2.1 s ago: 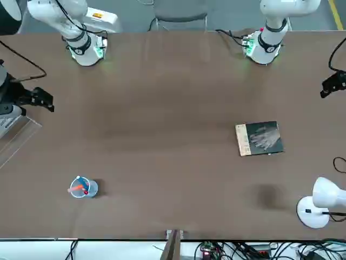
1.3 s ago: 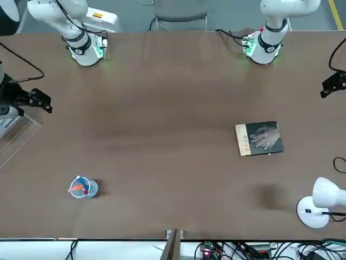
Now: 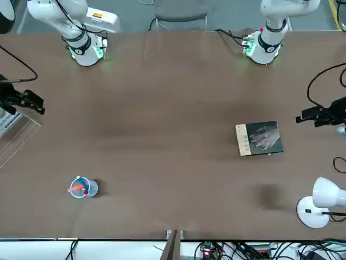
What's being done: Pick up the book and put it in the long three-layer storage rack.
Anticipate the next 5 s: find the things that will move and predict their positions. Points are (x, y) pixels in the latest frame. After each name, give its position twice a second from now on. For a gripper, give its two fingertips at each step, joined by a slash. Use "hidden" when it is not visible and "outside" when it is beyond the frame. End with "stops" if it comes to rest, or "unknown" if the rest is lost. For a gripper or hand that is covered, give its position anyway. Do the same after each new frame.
right gripper: (296, 120)/(315, 125) (297, 123)/(313, 129) (296, 125)/(309, 132) (295, 127)/(304, 135) (290, 130)/(298, 138) (288, 132)/(294, 141) (287, 135)/(293, 143) (286, 138)/(291, 146) (283, 139)/(287, 148) (279, 140)/(284, 148) (277, 140)/(282, 148)

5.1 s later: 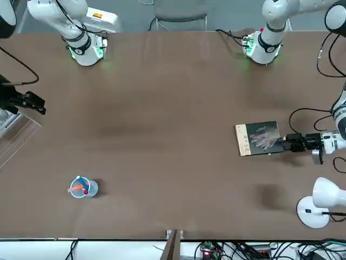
right gripper: (277, 140)/(282, 148) (276, 140)/(281, 148) (275, 141)/(281, 148) (274, 141)/(280, 148) (274, 141)/(279, 148) (273, 142)/(279, 148) (273, 143)/(277, 148) (272, 143)/(276, 147) stops

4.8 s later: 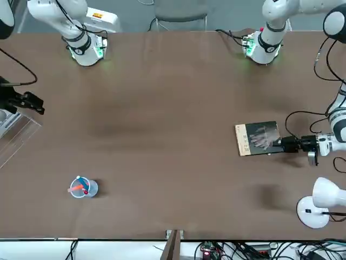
dark book with hands on cover: (259, 139) (258, 139) (258, 138) (258, 138) (258, 138) (260, 138) (257, 131) (247, 131) (241, 131) (231, 132) (211, 133)
left gripper: (43, 114)/(43, 110) (43, 114)/(43, 110) (43, 114)/(43, 110) (43, 114)/(43, 110) (43, 114)/(43, 110) (43, 114)/(43, 110) (43, 114)/(43, 110) (43, 114)/(43, 110) (44, 114)/(44, 110) (52, 111)/(49, 110) (62, 109)/(55, 110)
right gripper: (272, 144)/(274, 146) (272, 144)/(274, 146) (272, 144)/(275, 146) (273, 144)/(275, 146) (272, 144)/(275, 146) (276, 143)/(278, 145) (274, 140)/(275, 142) (265, 141)/(266, 144) (261, 142)/(262, 144) (252, 144)/(253, 146) (233, 144)/(234, 146)

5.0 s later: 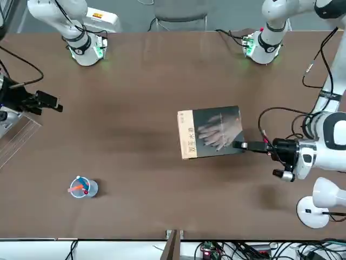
dark book with hands on cover: (211, 133) (190, 126) (169, 122) (149, 117) (134, 114) (122, 110) (116, 106) stops
left gripper: (62, 109)/(55, 110) (66, 109)/(56, 115) (72, 109)/(66, 116) (78, 109)/(77, 116) (79, 110)/(83, 116) (81, 109)/(87, 115) (83, 107)/(90, 113) (84, 105)/(90, 111) (86, 103)/(91, 110) stops
right gripper: (233, 144)/(234, 146) (212, 139)/(213, 141) (192, 134)/(193, 136) (171, 129)/(172, 132) (156, 126)/(157, 128) (143, 121)/(145, 123) (136, 117)/(137, 119) stops

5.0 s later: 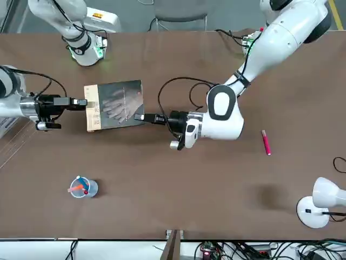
dark book with hands on cover: (114, 106) (114, 106) (114, 107) (115, 107) (112, 108) (108, 110) (92, 112) (65, 116) (43, 120) (29, 122) (19, 119)
left gripper: (87, 102)/(91, 108) (88, 102)/(91, 108) (92, 103)/(96, 109) (97, 104)/(97, 107) (95, 105)/(95, 107) (91, 106)/(91, 108) (76, 107)/(76, 110) (48, 111)/(48, 113) (26, 114)/(26, 116) (12, 117)/(12, 119) (5, 117)/(5, 119)
right gripper: (135, 116)/(136, 119) (135, 116)/(136, 119) (135, 117)/(136, 119) (135, 118)/(137, 120) (135, 118)/(139, 121) (135, 119)/(141, 122) (138, 121)/(145, 124) (151, 130)/(159, 133) (169, 134)/(180, 138) (187, 137)/(202, 142) (201, 142)/(221, 148)

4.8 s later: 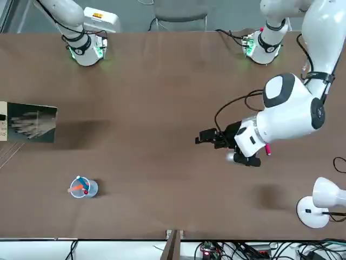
dark book with hands on cover: (22, 122) (14, 116) (8, 117) (4, 119) (2, 120) (1, 122) (0, 123) (0, 126) (0, 129) (0, 131) (0, 134)
right gripper: (196, 140)/(215, 146) (209, 146)/(230, 151) (234, 148)/(254, 152) (256, 146)/(274, 149) (273, 140)/(290, 141) (283, 129)/(298, 129) (291, 118)/(305, 116) (303, 111)/(313, 109) (309, 107)/(318, 104) stops

